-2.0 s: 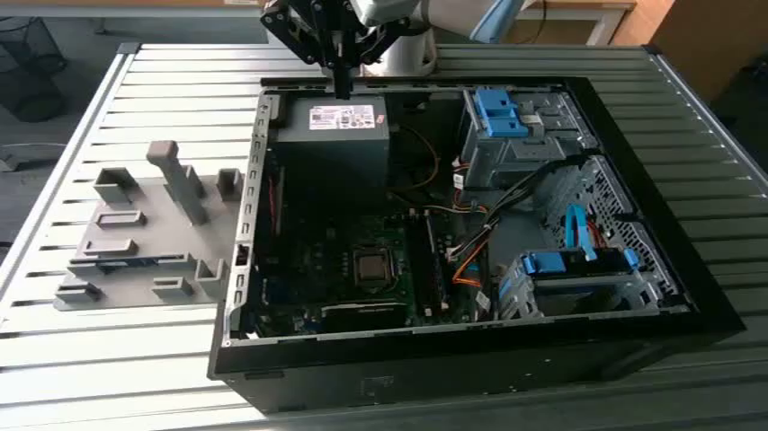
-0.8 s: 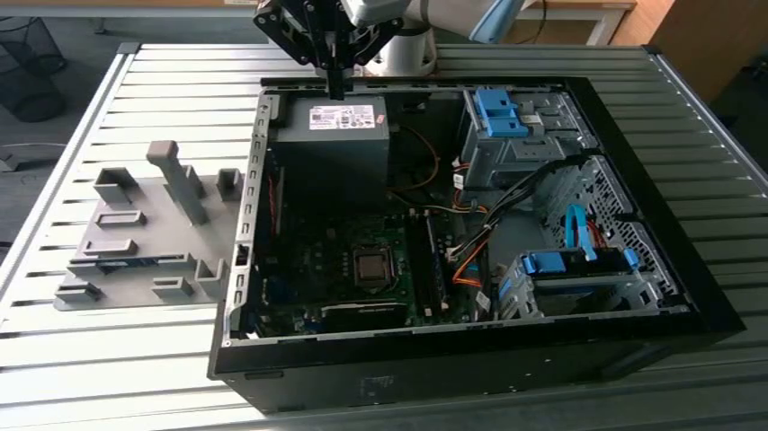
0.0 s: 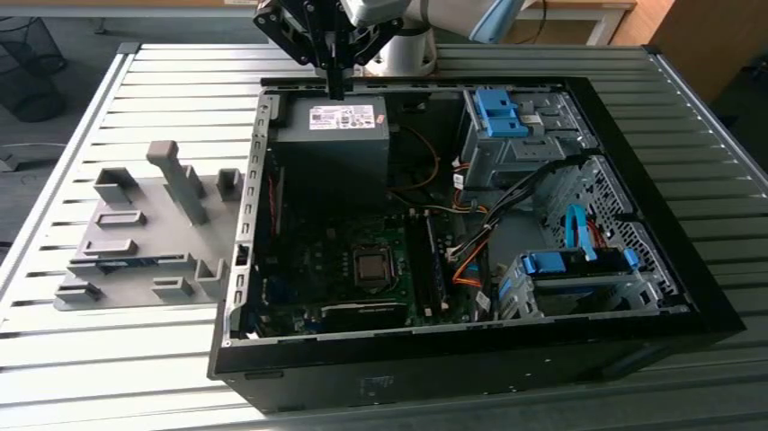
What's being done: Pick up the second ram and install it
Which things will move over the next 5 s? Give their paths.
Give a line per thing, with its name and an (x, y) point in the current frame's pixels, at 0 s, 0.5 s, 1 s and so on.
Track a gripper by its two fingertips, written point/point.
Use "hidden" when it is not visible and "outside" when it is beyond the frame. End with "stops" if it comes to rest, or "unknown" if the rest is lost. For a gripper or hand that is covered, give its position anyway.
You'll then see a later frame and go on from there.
gripper: (335, 104)/(334, 104) (335, 104)/(334, 104) (335, 104)/(334, 104) (335, 104)/(334, 104) (334, 104)/(333, 104) (321, 105)/(321, 105) (301, 107)/(300, 107) (286, 108)/(286, 108) (280, 108)/(279, 108) stops

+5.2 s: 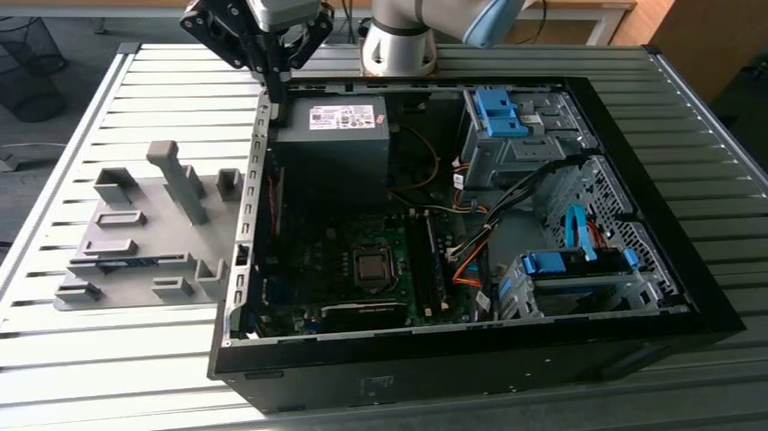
gripper: (276, 109)/(275, 109) (272, 109)/(272, 109) (269, 109)/(268, 109) (264, 109)/(264, 109) (259, 110)/(259, 110) (253, 110)/(253, 110) (245, 111)/(244, 111) (239, 111)/(238, 111) (232, 111)/(231, 111) (226, 112)/(225, 112) (220, 112)/(219, 112)

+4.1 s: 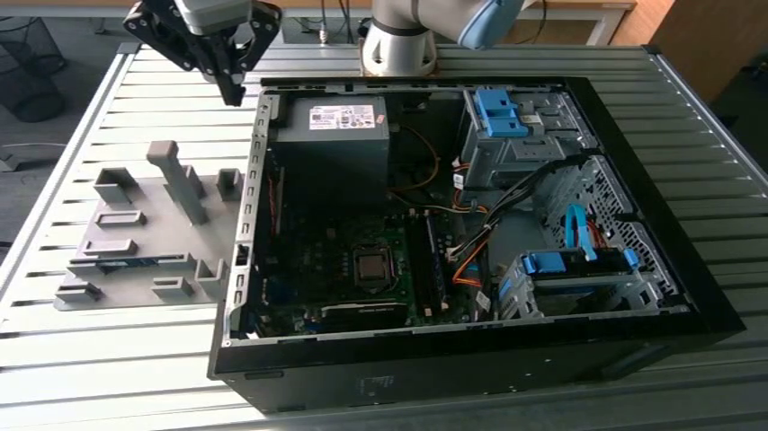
gripper: (231, 112)/(230, 112) (224, 112)/(224, 112) (219, 112)/(218, 112) (213, 112)/(212, 112) (206, 113)/(205, 113) (191, 114)/(190, 114) (176, 117)/(175, 117) (166, 123)/(166, 123) (148, 125)/(147, 125) (130, 126)/(129, 126) (129, 126)/(128, 126)

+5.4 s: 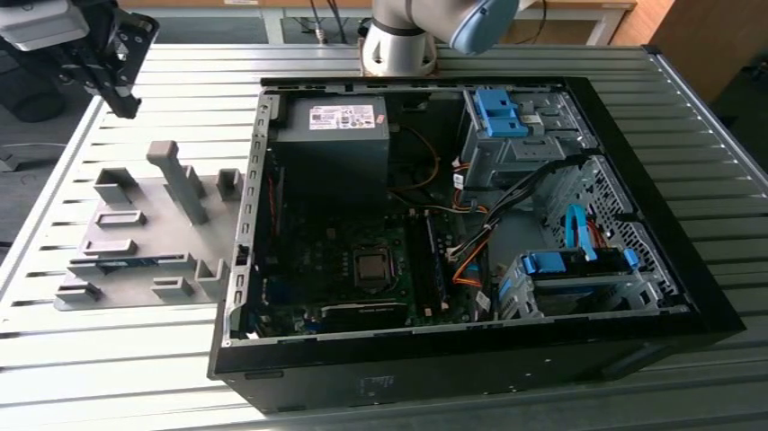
gripper: (123, 127)/(122, 127) (104, 130)/(104, 130) (91, 140)/(90, 140) (72, 143)/(72, 143) (68, 143)/(67, 143) stops

